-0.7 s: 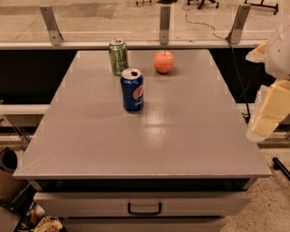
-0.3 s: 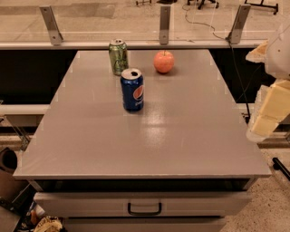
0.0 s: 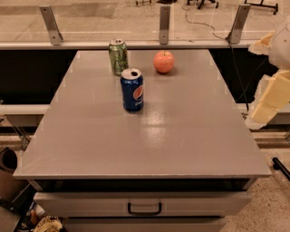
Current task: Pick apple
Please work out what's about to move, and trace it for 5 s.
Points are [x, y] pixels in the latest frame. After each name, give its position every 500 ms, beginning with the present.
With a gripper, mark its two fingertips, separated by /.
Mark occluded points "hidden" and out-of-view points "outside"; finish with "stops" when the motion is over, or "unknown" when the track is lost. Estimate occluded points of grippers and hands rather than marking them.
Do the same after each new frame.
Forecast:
robot gripper: [252, 125]/[251, 49] [243, 97]/[256, 28] [221, 78]/[247, 22] [197, 69]/[232, 27] [180, 67]/[217, 35] [174, 67]/[209, 38] [168, 67]/[200, 41] [161, 67]/[192, 44] [155, 69]/[187, 47] [150, 71]/[181, 50] [149, 71]/[174, 52]

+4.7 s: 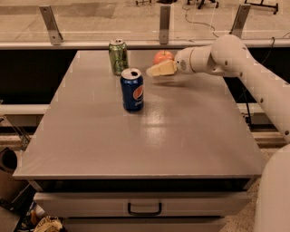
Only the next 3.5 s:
red apple: [164, 62] [161, 62] [158, 62] [158, 61] [161, 58] [164, 55] [167, 43] [171, 28]
robot gripper: [149, 72]/[179, 52] [149, 70]/[171, 53] [148, 68]/[162, 54] [149, 65]/[158, 54] [151, 62]/[160, 51] [154, 58]/[163, 47] [157, 48]/[167, 36] [161, 34]/[171, 20]

